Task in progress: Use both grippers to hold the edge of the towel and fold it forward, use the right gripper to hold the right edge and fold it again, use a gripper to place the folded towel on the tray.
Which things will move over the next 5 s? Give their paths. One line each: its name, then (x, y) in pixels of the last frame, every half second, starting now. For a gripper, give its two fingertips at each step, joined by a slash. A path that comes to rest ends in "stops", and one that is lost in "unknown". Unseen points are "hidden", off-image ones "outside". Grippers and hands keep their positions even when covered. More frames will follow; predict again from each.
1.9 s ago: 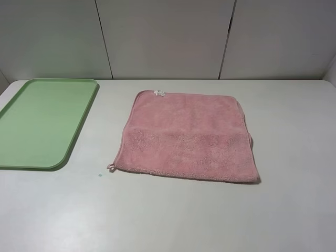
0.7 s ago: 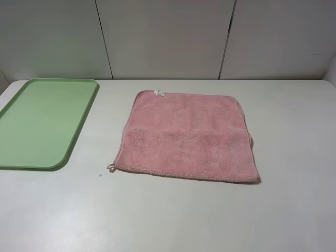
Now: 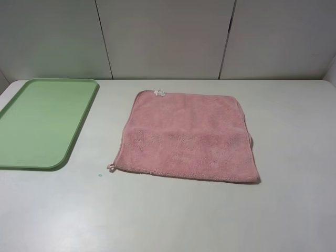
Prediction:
left gripper: outside outside outside outside (51, 137)/(41, 87) (90, 158)/(86, 114) (107, 174)/(108, 134) (109, 184)/(114, 145) (113, 188)/(119, 151) (119, 186)/(125, 151) (124, 187)/(131, 154)
right gripper: outside outside outside outside (310, 98)/(335, 71) (266, 119)/(287, 84) (248, 144)/(262, 108) (247, 167)/(255, 135) (244, 182)/(248, 152) (241, 190)/(243, 158) (238, 195)/(239, 163)

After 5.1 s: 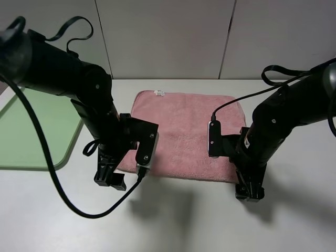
pink towel: (186, 137) (186, 137) (186, 137) (187, 141) (186, 142) (184, 143) (182, 146) (184, 155) (185, 159) stops
left gripper: (124, 189)/(132, 155) (128, 193)/(136, 159) (129, 193)/(138, 161) (135, 179)/(138, 170) (136, 170)/(138, 166) (129, 175)/(131, 171) (121, 169)/(122, 164) (115, 171)/(116, 166) (114, 169)/(115, 164) (119, 161)/(121, 156) (122, 151)/(123, 146)
right gripper: (238, 195)/(239, 163) (238, 195)/(239, 163) (237, 196)/(239, 164) (234, 186)/(234, 177) (232, 177)/(233, 173) (238, 176)/(239, 171) (248, 173)/(249, 167) (260, 179)/(262, 172) (266, 175)/(268, 169) (265, 164)/(266, 158) (251, 143)/(252, 139)

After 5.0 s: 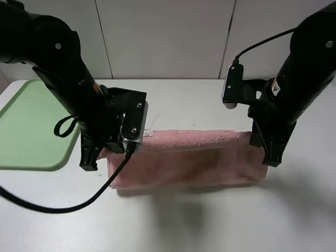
pink towel: (186, 160) (184, 155) stops
left gripper: (122, 152)/(123, 148) (120, 138)/(122, 134) (122, 139)/(121, 126) (124, 140)/(121, 118) (115, 134)/(105, 103) (94, 122)/(74, 83) (57, 104)/(23, 59) outside outside outside outside
right gripper: (252, 144)/(253, 139) (239, 137)/(240, 132) (238, 138)/(240, 125) (237, 140)/(240, 119) (237, 141)/(245, 116) (239, 142)/(255, 118) (233, 149)/(257, 125) (226, 152)/(258, 129) (226, 152)/(258, 129) (224, 152)/(257, 130) (221, 148)/(256, 131)

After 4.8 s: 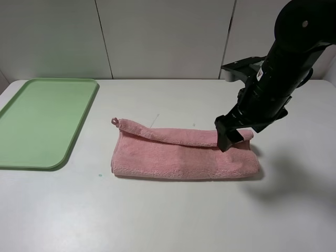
right gripper: (223, 151)/(257, 132) (217, 143)/(255, 130) (208, 130)/(248, 122) (209, 138)/(248, 134) (209, 149)/(249, 148) (209, 154)/(247, 151) (203, 130)/(240, 129) (216, 136)/(254, 133) (228, 147)/(266, 143) (232, 153)/(267, 149) (235, 153)/(255, 150)

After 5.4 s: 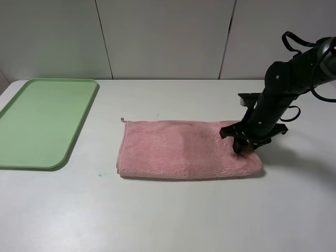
pink towel: (188, 150) (192, 149) (198, 146) (217, 135) (231, 123) (237, 116) (230, 123) (220, 127) (218, 130) stops
right gripper: (237, 153)/(245, 151) (241, 145)/(245, 144) (248, 134)/(251, 132) (261, 112)/(264, 110) (269, 93)/(273, 91) (270, 85)/(273, 83) (257, 99)/(260, 97) (230, 104)/(236, 101) (212, 107)/(236, 99) (209, 104)/(243, 93) (216, 97)/(255, 84)

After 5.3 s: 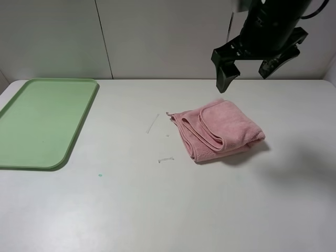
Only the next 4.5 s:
right gripper: (221, 92)/(263, 78) (253, 109)/(301, 92) outside outside outside outside outside outside outside outside

